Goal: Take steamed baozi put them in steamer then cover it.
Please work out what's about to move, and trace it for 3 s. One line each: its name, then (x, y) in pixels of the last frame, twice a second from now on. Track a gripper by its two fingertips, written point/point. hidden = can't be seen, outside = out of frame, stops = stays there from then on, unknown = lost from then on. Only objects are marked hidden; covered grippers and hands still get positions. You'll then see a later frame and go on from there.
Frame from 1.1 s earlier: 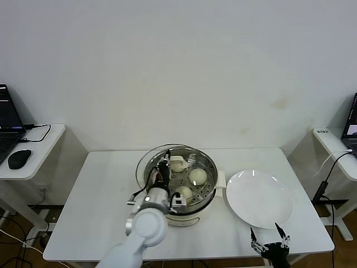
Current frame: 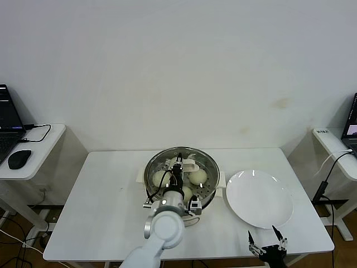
robot's left gripper: (183, 153)/(183, 155) (181, 154)/(181, 156) (180, 154)/(181, 157) (175, 152)/(179, 166) (142, 167)/(163, 182) (103, 201)/(131, 205) (95, 216)/(121, 216)
robot's right gripper: (275, 227)/(252, 231) (274, 228)/(251, 231) (273, 228)/(250, 232) (273, 228)/(250, 233) (275, 228)/(251, 232) (274, 225)/(251, 230) (269, 223)/(245, 227)

